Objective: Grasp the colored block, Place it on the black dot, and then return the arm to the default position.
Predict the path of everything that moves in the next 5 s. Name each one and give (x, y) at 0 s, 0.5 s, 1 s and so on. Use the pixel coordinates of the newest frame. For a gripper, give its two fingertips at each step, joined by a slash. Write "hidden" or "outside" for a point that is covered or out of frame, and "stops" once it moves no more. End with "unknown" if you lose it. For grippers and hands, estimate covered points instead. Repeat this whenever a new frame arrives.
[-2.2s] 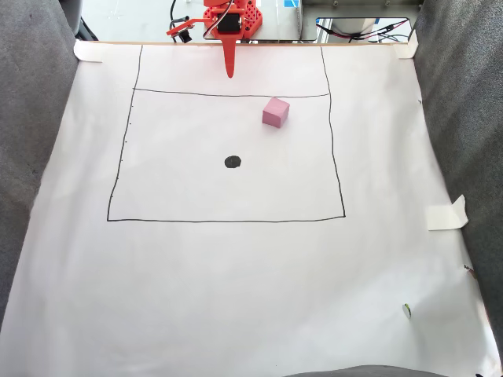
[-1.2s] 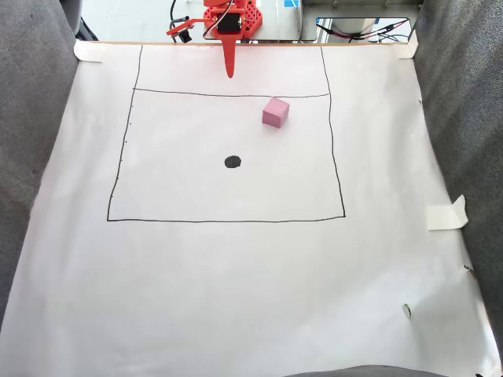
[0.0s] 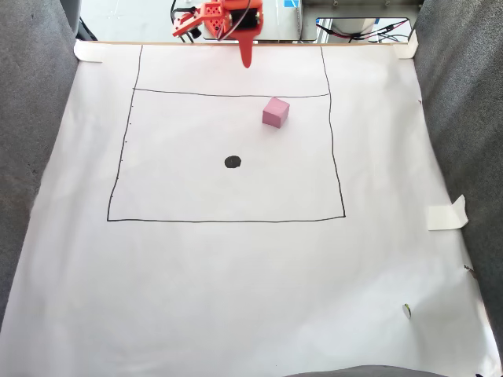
gripper: (245, 68)/(245, 68) (267, 62)/(267, 62) (273, 72)/(273, 72) (271, 75)/(271, 75) (271, 93)/(271, 93) (275, 99)/(276, 100) (274, 106)/(291, 119) (277, 96)/(300, 115) (269, 95)/(287, 113) (264, 97)/(281, 116) (263, 96)/(281, 115)

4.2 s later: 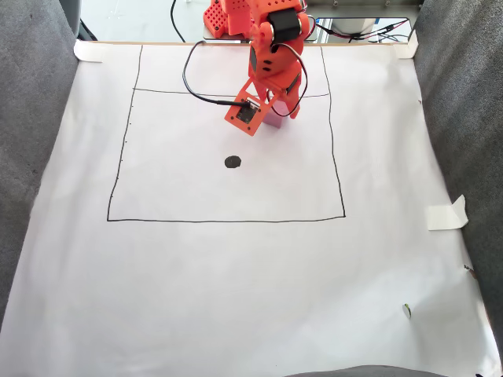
pink cube block: (276, 112) (276, 112) (276, 112) (276, 112) (259, 109) (242, 105) (235, 117) (233, 127) (232, 136) (231, 144) (230, 148)
gripper: (264, 96)/(282, 114) (264, 97)/(281, 115) (263, 98)/(280, 116) (264, 102)/(277, 116) (265, 101)/(271, 108) (250, 99)/(253, 107) (232, 120)/(231, 128) (236, 129)/(235, 136) (237, 137)/(235, 145) (235, 147)/(233, 155) (234, 148)/(232, 156)

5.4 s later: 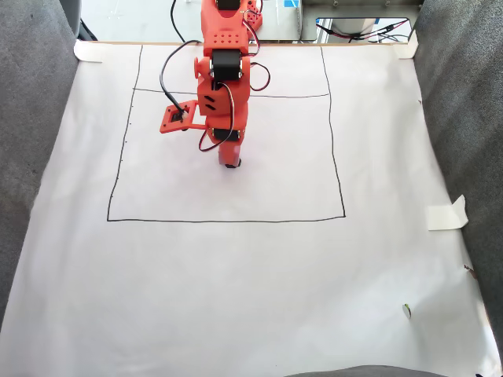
gripper: (233, 151)/(231, 159) (233, 153)/(231, 161) (233, 155)/(232, 163) (233, 155)/(232, 163) (233, 154)/(232, 162) (230, 154)/(228, 172) (229, 146)/(226, 171) (236, 114)/(235, 128) (238, 51)/(238, 52) (222, 48)/(222, 48) (226, 66)/(225, 66)

